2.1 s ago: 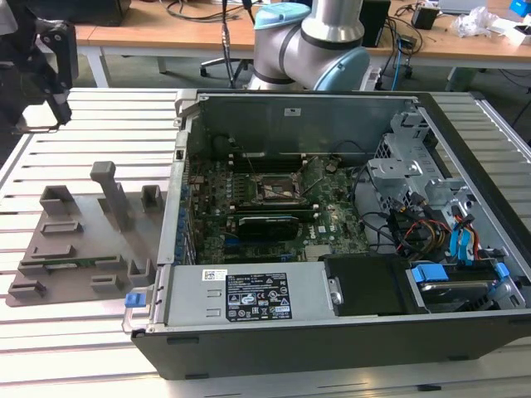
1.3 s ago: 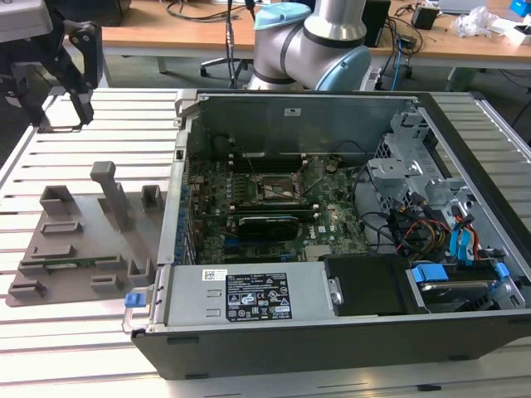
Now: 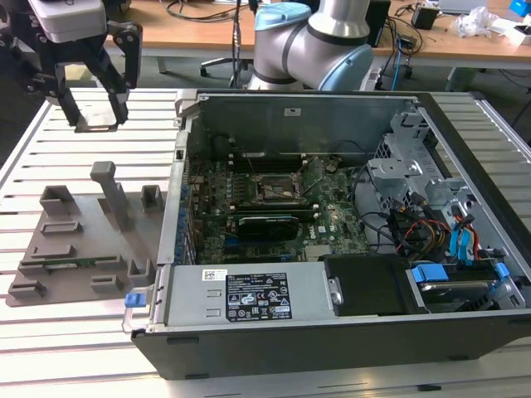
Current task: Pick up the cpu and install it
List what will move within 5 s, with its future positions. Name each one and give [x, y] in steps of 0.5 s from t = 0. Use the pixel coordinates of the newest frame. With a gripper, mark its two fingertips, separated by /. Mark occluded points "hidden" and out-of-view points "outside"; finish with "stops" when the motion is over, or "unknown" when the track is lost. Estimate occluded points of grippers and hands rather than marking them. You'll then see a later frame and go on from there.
square silver CPU: [98, 117] [110, 117] [120, 117] [145, 117] [183, 117] [191, 118] [203, 121] [219, 123] [232, 125] [246, 128] [262, 131]
gripper: [123, 124]/[84, 127] [134, 124]/[94, 126] [147, 124]/[108, 126] [169, 123]/[131, 125] [203, 124]/[165, 126] [209, 125]/[173, 127] [224, 127]/[189, 129] [238, 129]/[203, 131] [249, 130]/[215, 132] [265, 133]/[232, 134] [275, 135]/[242, 137]

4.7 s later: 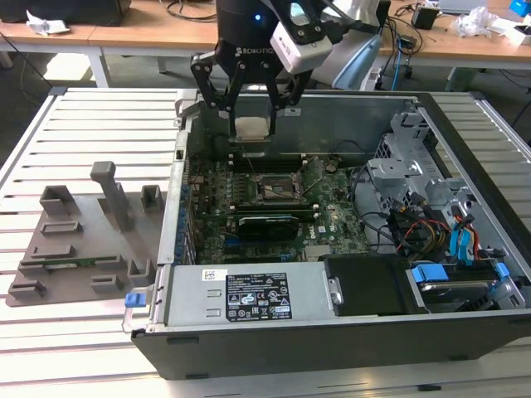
square silver CPU: [252, 129] [268, 133] [281, 136] [291, 139] [305, 143] [317, 147] [325, 150] [331, 153] [338, 156] [343, 159] [338, 160]
gripper: [268, 134]/[236, 135] [283, 137]/[251, 139] [295, 140]/[264, 142] [304, 143]/[273, 144] [314, 146]/[284, 148] [330, 151]/[300, 153] [337, 154]/[308, 155] [343, 157]/[315, 158] [350, 159]/[321, 160] [356, 162]/[329, 163] [362, 164]/[335, 166]

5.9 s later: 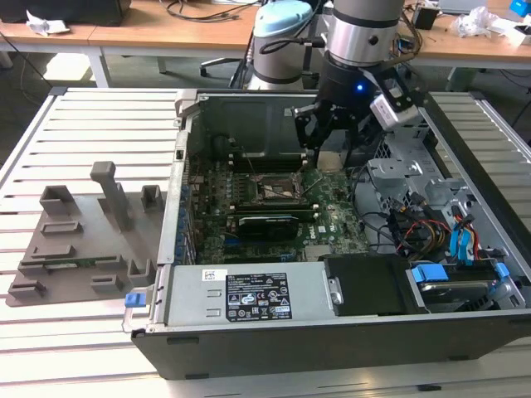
square silver CPU: [329, 162] [314, 160] [299, 158] [291, 157] [289, 157] [287, 157] stops
gripper: [344, 165]/[317, 166] [326, 164]/[299, 165] [312, 161]/[287, 162] [297, 159]/[272, 161] stops

